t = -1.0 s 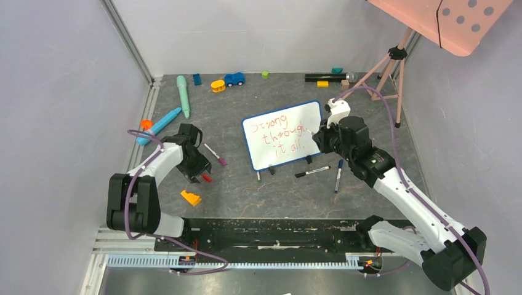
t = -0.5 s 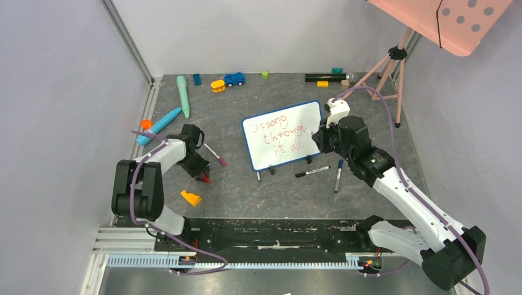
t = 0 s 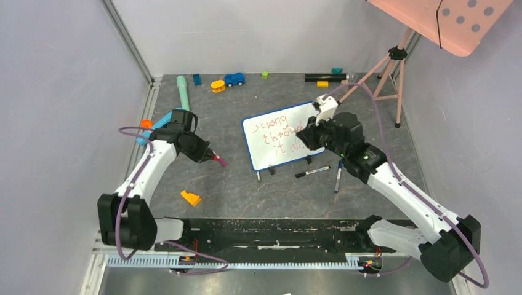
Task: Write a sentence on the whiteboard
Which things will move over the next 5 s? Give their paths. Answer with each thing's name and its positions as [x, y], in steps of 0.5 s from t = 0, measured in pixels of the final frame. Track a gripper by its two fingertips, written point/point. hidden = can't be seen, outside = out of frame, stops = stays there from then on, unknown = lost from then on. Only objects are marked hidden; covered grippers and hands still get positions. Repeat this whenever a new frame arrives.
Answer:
red marker cap: [216, 158] [226, 149] [236, 140] [238, 138] [239, 137] [239, 137] [239, 137] [243, 137] [251, 135] [260, 133] [276, 149]
white marker with red tip: [307, 135] [287, 138] [267, 141] [261, 142] [260, 142] [259, 143] [259, 142] [261, 141] [268, 138] [276, 135] [290, 147]
robot's left gripper: [214, 157]/[214, 157] [227, 141]/[227, 141] [235, 138]/[235, 138] [237, 136]/[237, 136] [239, 136]/[239, 136] [239, 135]/[239, 135] [239, 136]/[239, 136] [239, 137]/[239, 137] [253, 128]/[253, 128] [265, 126]/[265, 126] [268, 155]/[273, 134]
robot's right gripper: [297, 133]/[299, 132] [274, 133]/[275, 132] [261, 140]/[262, 139] [258, 143]/[258, 142] [258, 143]/[258, 142] [258, 142]/[259, 141] [258, 141]/[259, 140] [258, 141]/[259, 140] [261, 132]/[262, 131] [270, 130]/[271, 129] [284, 144]/[286, 143]

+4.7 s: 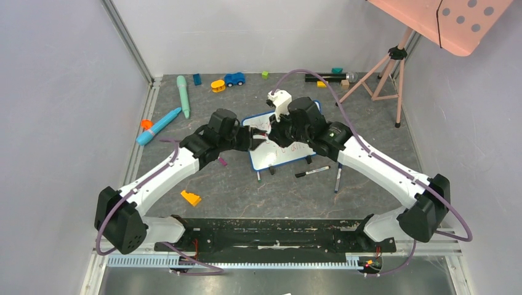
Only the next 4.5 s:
red marker cap: [265, 136] [288, 161] [294, 174] [290, 177] [284, 175] stops
white marker with red tip: [280, 136] [301, 159] [307, 172] [304, 178] [298, 180] stops
robot's left gripper: [265, 139]/[266, 132] [247, 151]/[253, 128] [216, 144]/[232, 128] [206, 149]/[224, 136] [212, 149]/[231, 142] [202, 145]/[222, 141] [179, 156]/[200, 150] [179, 150]/[200, 146] [179, 142]/[200, 140] [185, 143]/[206, 141]
robot's right gripper: [271, 135]/[272, 134] [297, 158]/[298, 158] [296, 175]/[297, 175] [298, 180]/[299, 179] [289, 181]/[301, 167] [309, 152]/[331, 144] [346, 158]/[369, 161] [349, 157]/[372, 159] [351, 148]/[375, 149] [350, 144]/[375, 145]

